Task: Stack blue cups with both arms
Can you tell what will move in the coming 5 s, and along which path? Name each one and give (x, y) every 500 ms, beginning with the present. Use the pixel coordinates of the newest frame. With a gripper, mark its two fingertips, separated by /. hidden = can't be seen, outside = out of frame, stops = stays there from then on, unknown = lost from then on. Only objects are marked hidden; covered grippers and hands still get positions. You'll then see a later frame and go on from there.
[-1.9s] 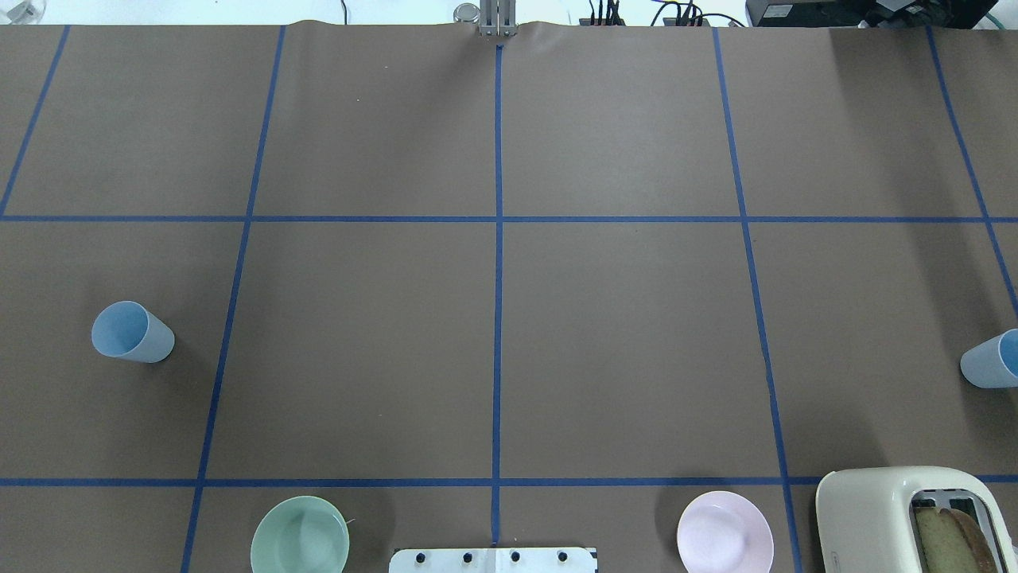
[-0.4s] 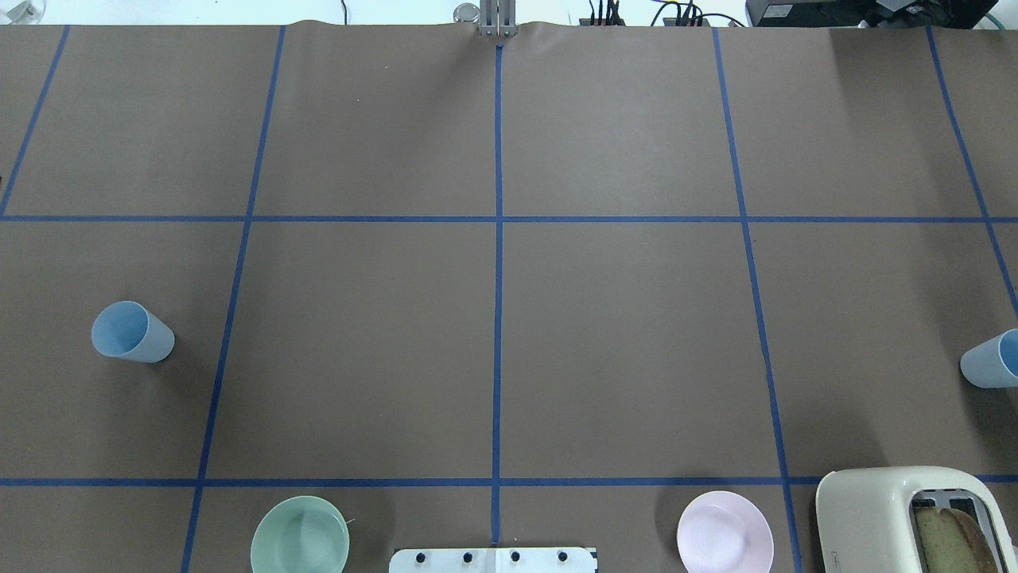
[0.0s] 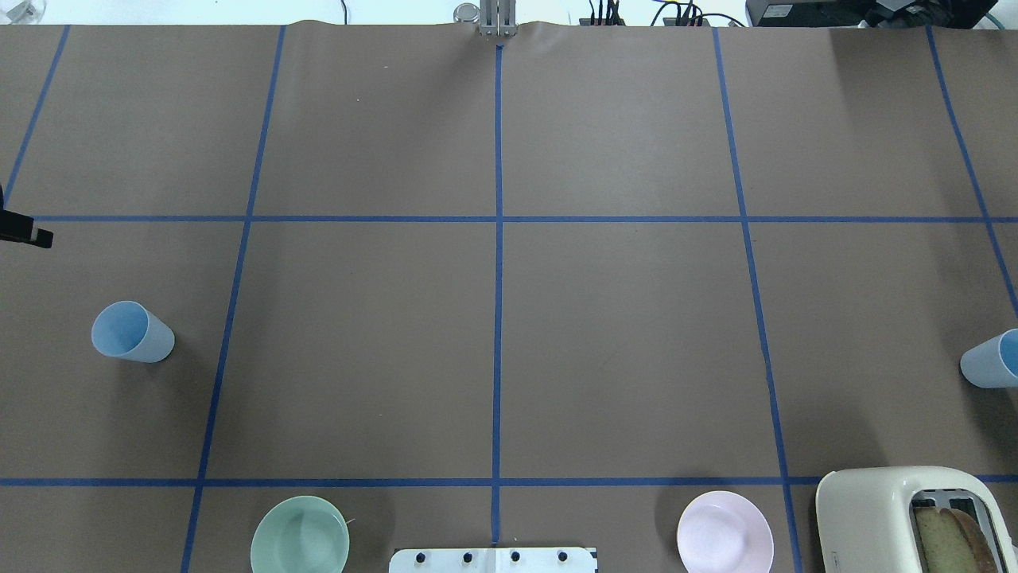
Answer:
light blue cup: (134, 333) (134, 333) (134, 333) (134, 333) (143, 328) (194, 302) (245, 275) (293, 268) (341, 268) (385, 271) (418, 278)
robot's left gripper: outside/(48, 240) (48, 290)/(102, 290) (72, 312)/(127, 313) (79, 320)/(130, 321) (107, 323)/(125, 323) (145, 315)/(147, 315) (208, 283)/(210, 282) (278, 256)/(279, 256) (325, 266)/(326, 265) (360, 274)/(362, 274) (397, 284)/(399, 283)

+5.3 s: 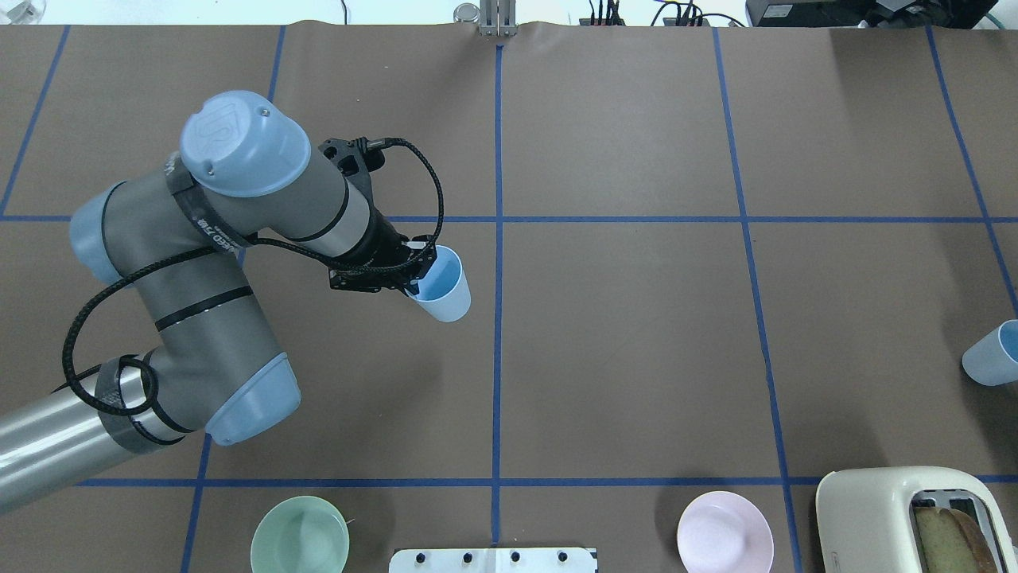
light blue cup: (439, 283) (457, 297) (475, 310) (485, 320) (488, 323) stops
light blue cup: (1000, 352) (991, 308) (981, 261) (962, 193) (953, 171) (944, 150) (915, 134) (825, 140) (707, 169) (615, 198) (556, 221)
robot's left gripper: (413, 287)/(415, 287) (435, 295)/(437, 295) (452, 312)/(453, 312) (461, 322)/(462, 322) (466, 324)/(467, 324) (463, 326)/(476, 323) (436, 319)/(497, 305) (359, 252)/(423, 239) (242, 173)/(305, 164) (106, 98)/(164, 93) (5, 56)/(59, 55)
robot's right gripper: outside (1016, 313)/outside (1013, 254)/(1016, 254) (995, 185)/(997, 185) (987, 149)/(989, 150) (985, 138)/(987, 139) (956, 122)/(959, 122) (858, 137)/(861, 137) (744, 169)/(747, 170) (640, 203)/(643, 204) (586, 225)/(589, 226)

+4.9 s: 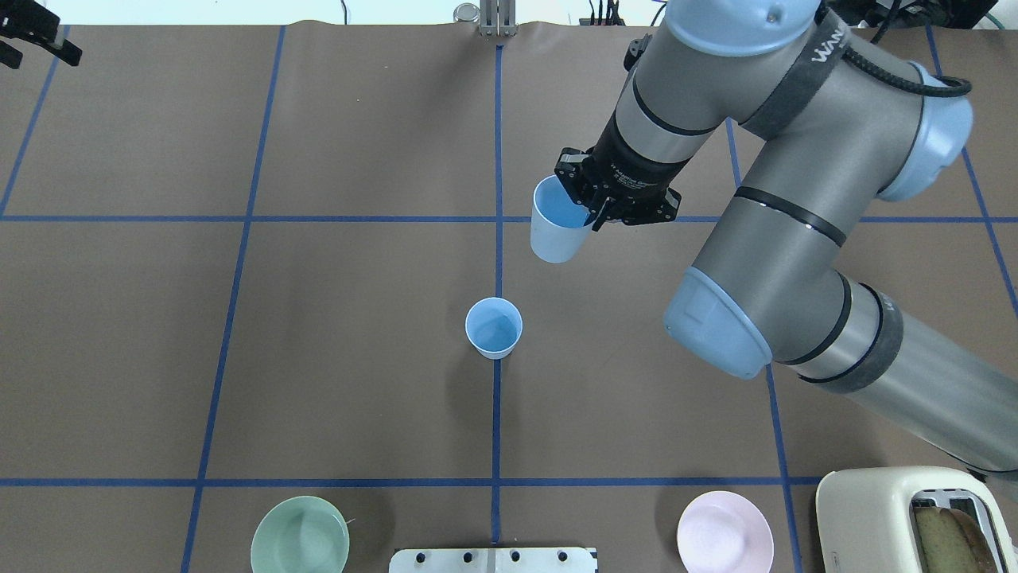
light blue cup: (560, 218) (535, 239) (511, 261) (492, 282) (488, 294) (488, 302) (490, 304) (493, 298) (493, 308) (493, 320) (493, 323)
robot's left gripper: (19, 61)/(74, 59) outside outside outside outside outside outside outside outside outside outside
robot's right gripper: (591, 222)/(594, 224) (563, 244)/(566, 245) (538, 266)/(541, 267) (520, 288)/(522, 289) (517, 300)/(519, 301) (517, 307)/(520, 308) (518, 308)/(521, 309) (520, 301)/(523, 302) (506, 293)/(535, 305) (533, 226)/(600, 247) (692, 131)/(761, 147)

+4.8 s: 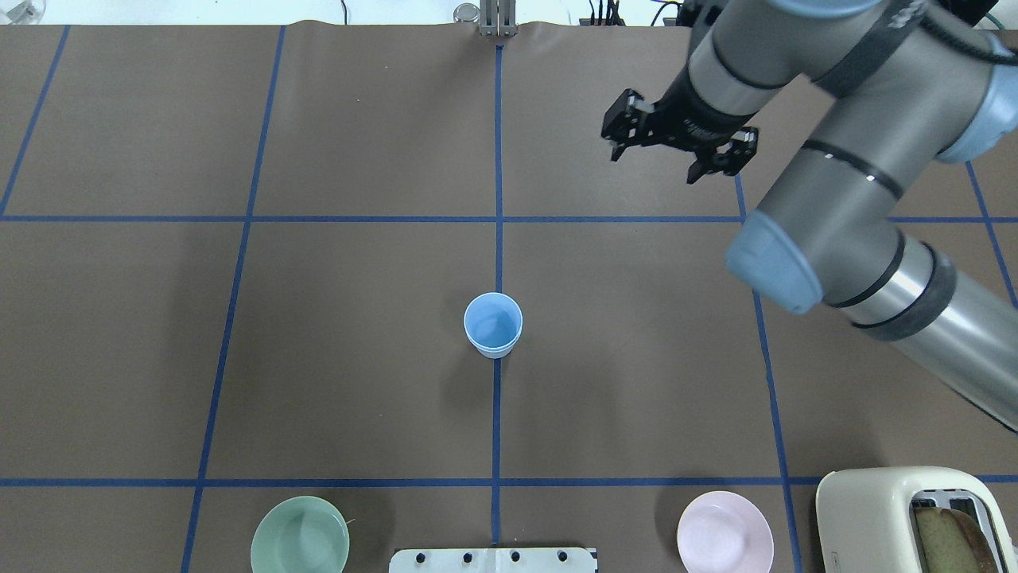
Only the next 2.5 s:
robot's right gripper: (618, 158)/(687, 177) (802, 126)/(872, 133) (1008, 135)/outside outside outside outside

